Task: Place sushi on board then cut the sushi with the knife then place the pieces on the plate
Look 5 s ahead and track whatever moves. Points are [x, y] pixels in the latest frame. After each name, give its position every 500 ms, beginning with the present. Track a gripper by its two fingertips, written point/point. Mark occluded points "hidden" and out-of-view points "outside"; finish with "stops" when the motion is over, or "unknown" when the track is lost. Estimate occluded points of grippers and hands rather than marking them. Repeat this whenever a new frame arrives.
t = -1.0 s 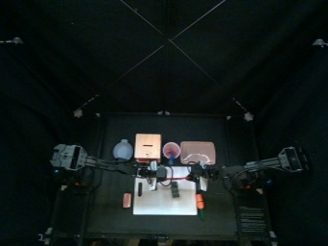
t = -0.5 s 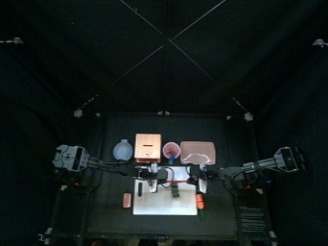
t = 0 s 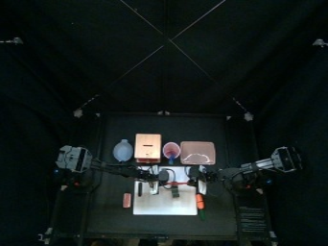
dark green sushi piece: [174, 183] [174, 183] [174, 183] [174, 181] [174, 177] stops

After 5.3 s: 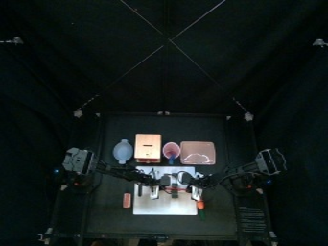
red knife: [179, 190] [179, 190] [179, 192] [179, 194] [179, 195] [178, 196] [177, 199] [179, 195] [181, 191] [183, 188] [184, 185]
robot's left gripper: [165, 184]/[165, 190] [165, 187]/[164, 193] [165, 187]/[164, 193] [165, 191]/[164, 197] [165, 192]/[164, 198] [164, 193]/[163, 198] [163, 195]/[162, 201] [163, 195]/[162, 200] [167, 185]/[166, 191] [166, 176]/[165, 184] [165, 170]/[164, 182]
robot's right gripper: [194, 190]/[194, 189] [193, 193]/[194, 192] [193, 191]/[193, 190] [193, 194]/[194, 193] [193, 195]/[193, 194] [193, 196]/[193, 195] [192, 202]/[192, 200] [191, 201]/[192, 199] [190, 192]/[190, 191] [189, 186]/[189, 185] [189, 185]/[189, 184]

